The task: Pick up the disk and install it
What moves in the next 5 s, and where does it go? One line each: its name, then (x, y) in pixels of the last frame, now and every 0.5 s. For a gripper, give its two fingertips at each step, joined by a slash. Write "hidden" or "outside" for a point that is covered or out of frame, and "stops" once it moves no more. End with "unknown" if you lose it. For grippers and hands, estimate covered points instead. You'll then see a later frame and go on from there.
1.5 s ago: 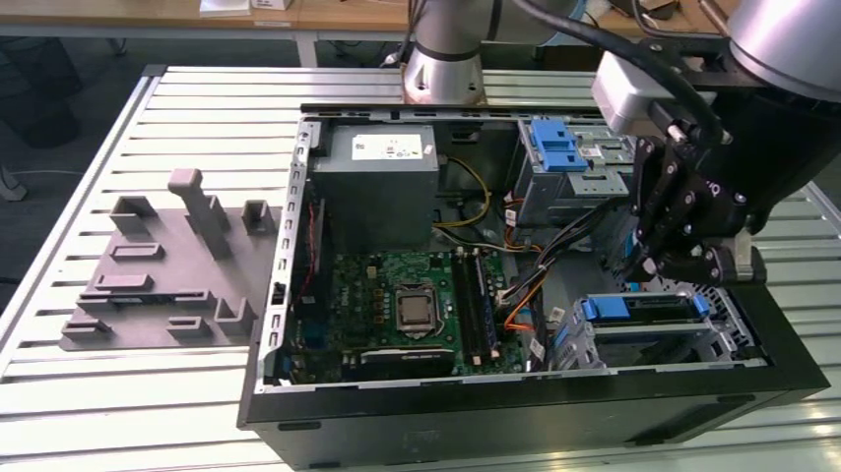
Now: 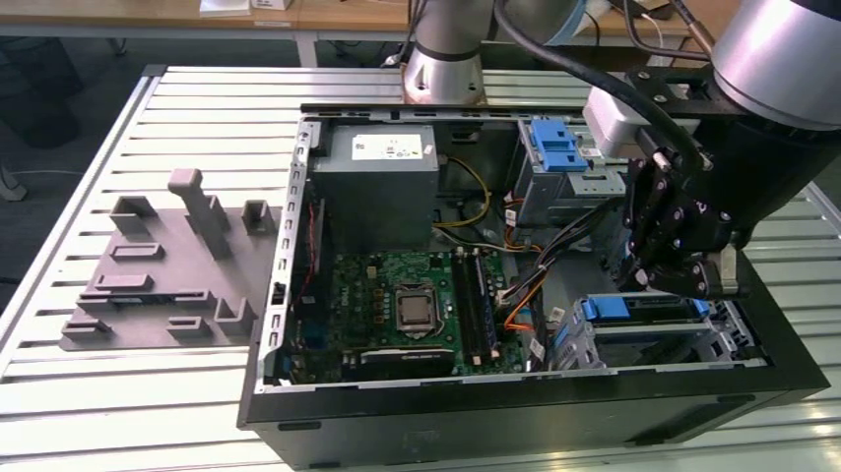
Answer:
black robot gripper: (614, 274)/(619, 285) (616, 275)/(622, 285) (619, 276)/(624, 286) (622, 277)/(627, 287) (624, 278)/(630, 288) (631, 277)/(637, 287) (641, 275)/(647, 286) (650, 273)/(655, 284) (652, 271)/(658, 281) (655, 268)/(660, 278) (658, 265)/(663, 276)

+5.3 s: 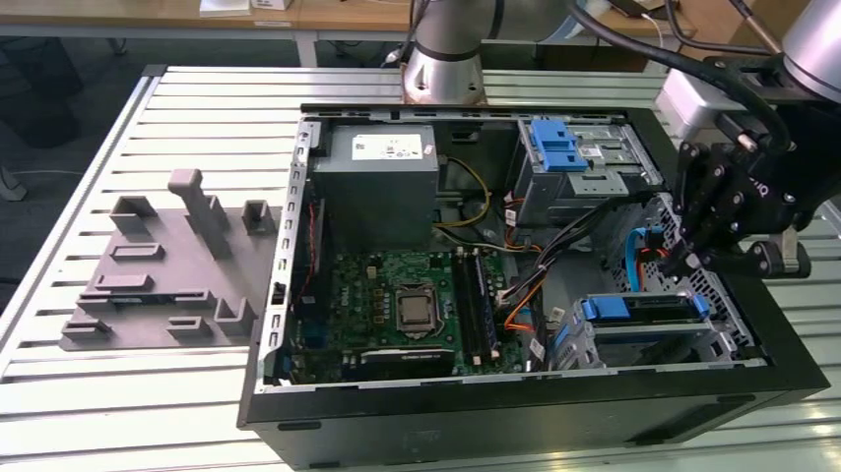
black robot gripper: (660, 264)/(665, 274) (657, 259)/(664, 272) (655, 254)/(663, 270) (653, 250)/(662, 269) (651, 248)/(662, 268) (650, 246)/(661, 267) stops

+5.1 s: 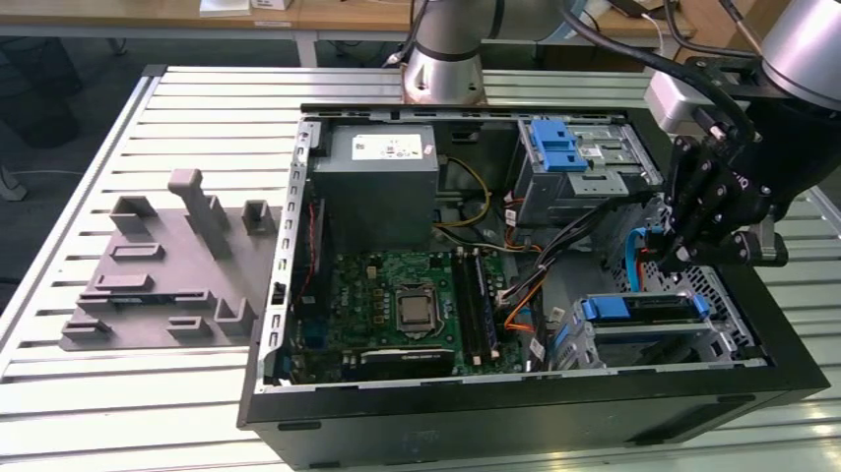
black robot gripper: (647, 243)/(660, 267) (647, 243)/(660, 267) (648, 244)/(661, 270) (650, 247)/(662, 274) (651, 253)/(661, 277) (652, 258)/(660, 280) (653, 263)/(660, 282) (654, 268)/(659, 285) (654, 273)/(658, 287) stops

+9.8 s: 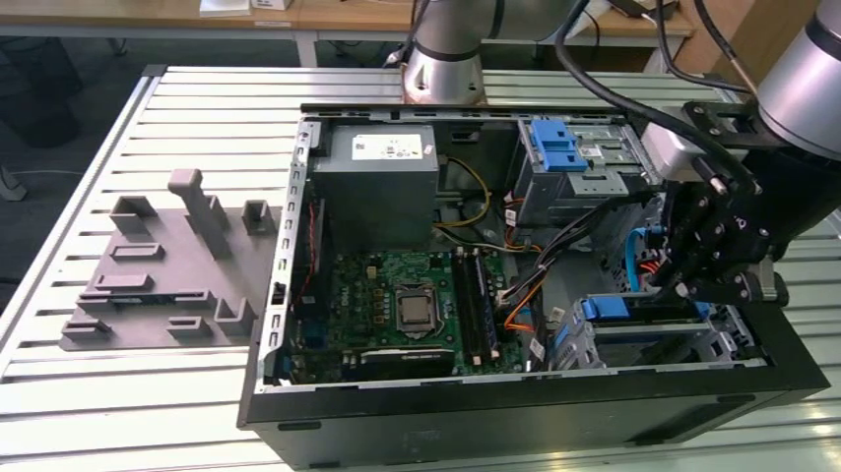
black robot gripper: (653, 286)/(657, 298) (654, 282)/(658, 294) (654, 281)/(658, 292) (654, 281)/(658, 292) (654, 281)/(658, 292) (653, 280)/(656, 291) (652, 279)/(656, 291) (652, 279)/(656, 291) (655, 276)/(660, 288) (658, 272)/(663, 284) (661, 269)/(666, 281)

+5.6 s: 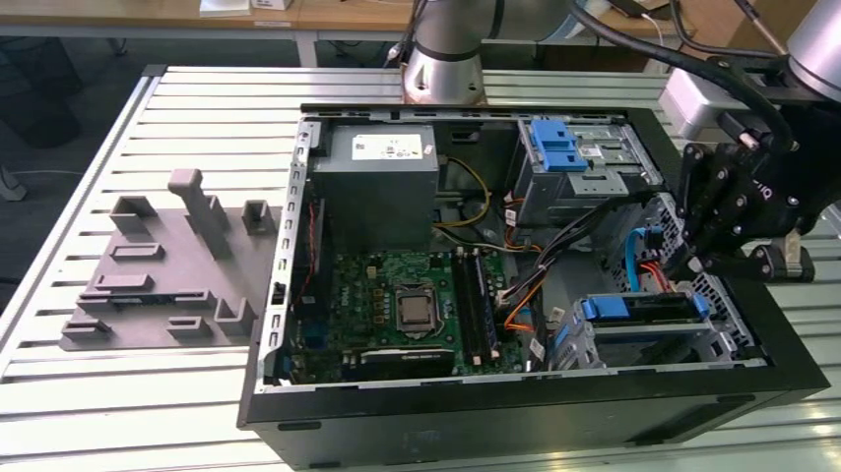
black robot gripper: (664, 265)/(669, 277) (662, 265)/(668, 277) (660, 265)/(666, 277) (661, 261)/(666, 273) (664, 256)/(669, 267) (662, 254)/(667, 265) (660, 252)/(665, 264) (658, 250)/(664, 262) (656, 245)/(661, 257) (654, 241)/(660, 253) (652, 236)/(657, 248)

